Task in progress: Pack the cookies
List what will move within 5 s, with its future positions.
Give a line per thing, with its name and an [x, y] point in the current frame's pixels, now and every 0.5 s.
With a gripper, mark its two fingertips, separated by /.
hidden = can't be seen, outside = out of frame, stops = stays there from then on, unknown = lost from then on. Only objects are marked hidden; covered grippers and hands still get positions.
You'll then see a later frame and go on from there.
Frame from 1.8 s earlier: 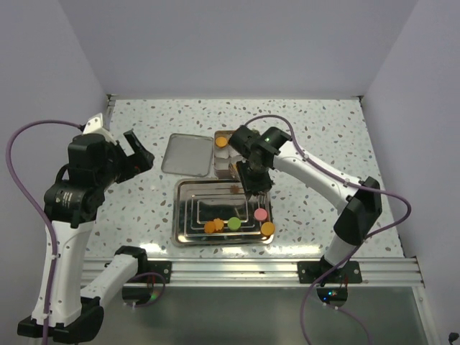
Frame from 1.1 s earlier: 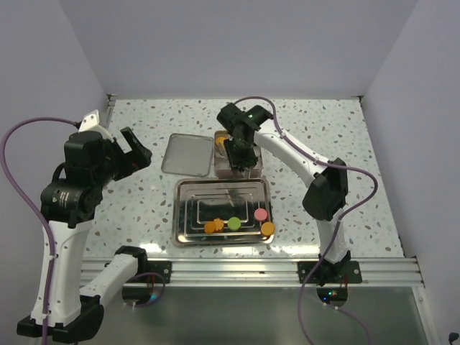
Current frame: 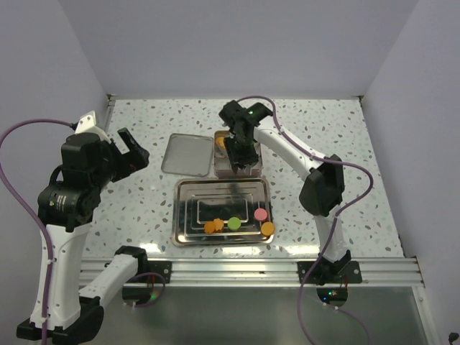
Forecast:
metal tongs: [236, 160] [238, 159] [241, 183] [242, 229] [238, 242] [232, 244] [231, 241] [233, 213] [244, 166] [247, 157] [246, 156]
orange flower-shaped cookie: [218, 224] [218, 224] [218, 224] [218, 224] hidden hidden hidden hidden [231, 148] [237, 145] [236, 148]
robot's left gripper: [119, 163]/[147, 152] [119, 163]/[147, 152] [121, 165]/[148, 153] [130, 172]/[156, 161] [130, 175]/[156, 165] [130, 175]/[156, 166] [129, 175]/[155, 166] [128, 173]/[155, 163] [127, 167]/[154, 157] [125, 164]/[153, 154] [124, 164]/[152, 153]
robot's right gripper: [236, 173]/[246, 171] [234, 170]/[244, 168] [238, 197]/[249, 193] [250, 253]/[262, 246] [246, 263]/[257, 254] [240, 261]/[251, 252] [241, 259]/[249, 253] [233, 229]/[241, 224] [248, 176]/[256, 174] [248, 174]/[256, 172] [250, 172]/[258, 170]

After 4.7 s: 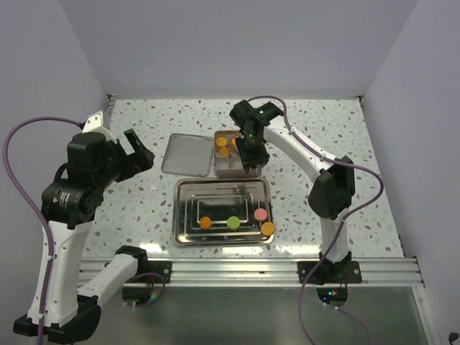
metal tongs: [246, 156] [246, 156] [245, 150] [242, 159] [225, 215] [222, 236] [221, 239] [217, 235] [213, 215] [241, 150] [260, 153]
orange swirl cookie: [205, 223] [205, 223] [205, 223] [205, 223] [205, 223] [205, 223] hidden hidden [196, 206] [228, 133] [248, 141]
robot's right gripper: [248, 173]/[256, 171] [250, 173]/[259, 171] [247, 165]/[258, 162] [247, 168]/[258, 165] [236, 234]/[246, 227] [230, 252]/[240, 243] [229, 255]/[238, 247] [231, 254]/[238, 248] [212, 224]/[219, 219] [242, 163]/[251, 161] [261, 171]/[269, 169]

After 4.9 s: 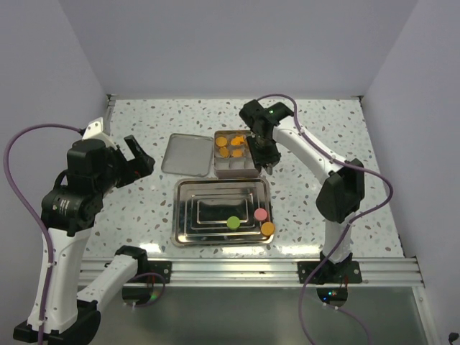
metal tongs: [259, 152] [262, 155] [262, 156] [261, 163] [255, 191] [250, 232] [249, 236] [249, 236] [248, 234] [224, 187] [228, 160]
orange swirl cookie: [248, 141] [250, 145] [252, 151] [252, 152] [252, 152] [252, 152] [252, 152] [252, 152] [252, 152] hidden [252, 152]
green round cookie: [233, 223] [233, 223] [233, 223] [233, 223] [233, 223] [233, 223] [233, 223] [232, 223] [231, 220] [208, 171] [215, 143]
robot's left gripper: [125, 169]/[153, 159] [124, 169]/[151, 158] [124, 169]/[151, 157] [123, 169]/[150, 157] [130, 171]/[156, 160] [136, 171]/[162, 161] [135, 172]/[160, 162] [134, 172]/[160, 162] [133, 172]/[159, 162] [133, 172]/[158, 162] [129, 171]/[155, 160]
robot's right gripper: [261, 171]/[269, 169] [265, 171]/[273, 169] [265, 171]/[275, 168] [264, 169]/[274, 167] [260, 214]/[272, 209] [257, 250]/[269, 243] [254, 254]/[266, 246] [256, 255]/[265, 248] [257, 252]/[265, 246] [229, 201]/[237, 197] [232, 179]/[240, 176]

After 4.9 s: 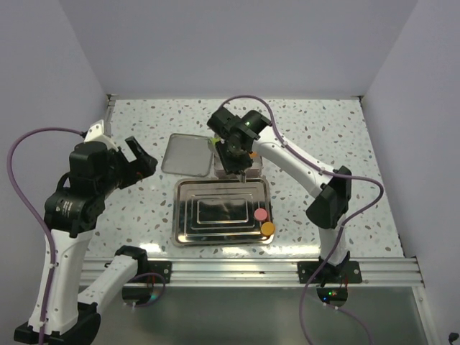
metal tongs: [228, 159] [233, 168] [236, 169] [255, 179] [273, 206] [277, 226] [276, 226] [275, 228] [274, 230] [273, 229] [251, 196]
green round cookie: [215, 143] hidden hidden [224, 165] stops
pink round cookie: [260, 214] [260, 214] [260, 214] [260, 214] [260, 214] [260, 214] [260, 214] [260, 214] [259, 214] [256, 214] [237, 183]
robot's left gripper: [129, 171]/[155, 160] [126, 171]/[152, 160] [126, 171]/[152, 160] [127, 172]/[153, 161] [137, 172]/[162, 162] [142, 173]/[166, 163] [140, 174]/[164, 164] [139, 174]/[163, 164] [139, 176]/[163, 166] [138, 176]/[163, 166] [136, 171]/[161, 161]
robot's right gripper: [230, 176]/[238, 173] [239, 189]/[247, 186] [236, 185]/[248, 180] [250, 183]/[263, 179] [279, 227]/[292, 224] [280, 244]/[293, 241] [279, 245]/[291, 242] [278, 246]/[290, 243] [280, 251]/[291, 246] [281, 250]/[289, 247] [247, 205]/[256, 202]

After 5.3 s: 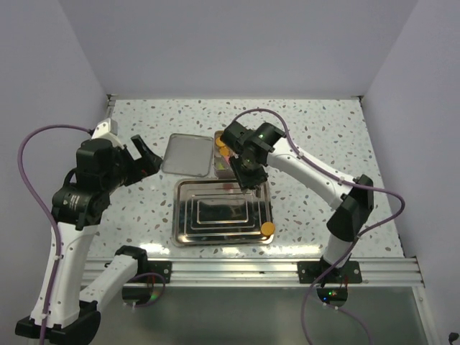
metal tongs: [241, 173] [244, 170] [247, 168] [248, 167] [252, 169] [266, 184] [283, 213] [285, 232] [286, 242] [283, 233] [274, 200]
pink round cookie: [228, 159] [233, 157] [236, 157] [237, 160] stops
orange round cookie: [267, 229] [267, 229] [267, 229] [267, 229] [267, 229] [267, 229] [267, 229] [267, 229] [267, 229] [263, 219] [256, 184]
robot's right gripper: [245, 191]/[254, 188] [250, 188]/[258, 185] [252, 185]/[260, 182] [252, 185]/[262, 181] [250, 181]/[261, 177] [271, 201]/[284, 197] [285, 235]/[298, 233] [288, 253]/[300, 250] [289, 262]/[299, 260] [291, 261]/[297, 260] [269, 214]/[275, 213]

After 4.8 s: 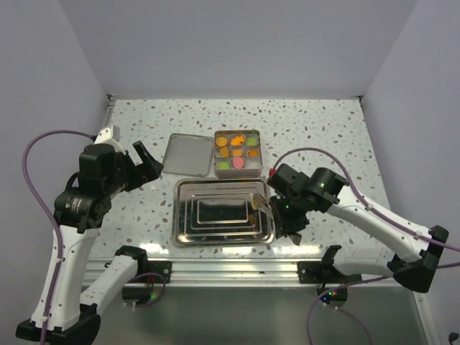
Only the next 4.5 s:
metal tongs: [276, 218] [270, 169] [270, 170] [270, 171] [269, 168] [277, 156] [297, 153] [305, 154] [302, 163] [301, 169]
orange round cookie: [257, 202] [256, 153] [257, 158] [257, 161] stops
robot's left gripper: [136, 175]/[161, 165] [131, 173]/[156, 163] [127, 174]/[153, 163] [127, 174]/[153, 163] [126, 175]/[152, 163] [126, 174]/[152, 163] [128, 174]/[154, 162] [128, 172]/[154, 160] stops
robot's right gripper: [278, 236]/[284, 235] [271, 186]/[277, 185] [273, 189]/[279, 187] [271, 191]/[277, 189] [271, 189]/[280, 186] [275, 170]/[285, 168] [299, 172]/[309, 173] [299, 173]/[308, 175] [295, 180]/[309, 184] [293, 184]/[310, 188]

